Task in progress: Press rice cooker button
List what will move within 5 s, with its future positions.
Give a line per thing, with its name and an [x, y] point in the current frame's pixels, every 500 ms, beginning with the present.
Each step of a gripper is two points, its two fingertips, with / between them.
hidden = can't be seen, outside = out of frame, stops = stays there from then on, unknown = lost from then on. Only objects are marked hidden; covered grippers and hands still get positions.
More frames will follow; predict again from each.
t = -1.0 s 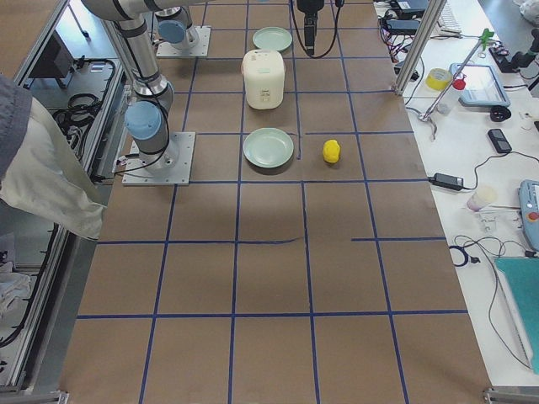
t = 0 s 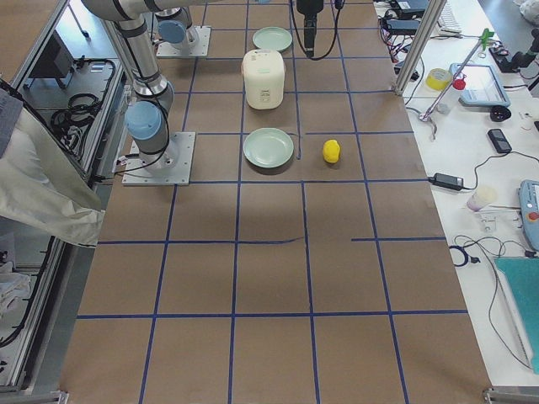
cream rice cooker: [264, 79] [264, 79] [264, 79] [264, 79] [264, 79] [264, 79] [264, 79] [264, 79] [264, 78] [264, 68] [264, 64]
black gripper: [309, 58]/[309, 56] [308, 58]/[308, 56] [301, 56]/[301, 54] [288, 56]/[288, 54] [271, 59]/[271, 57] [267, 65]/[267, 63] [265, 72]/[265, 70] [268, 71]/[268, 69] [270, 70]/[270, 68] [288, 60]/[288, 59] [298, 57]/[298, 56]

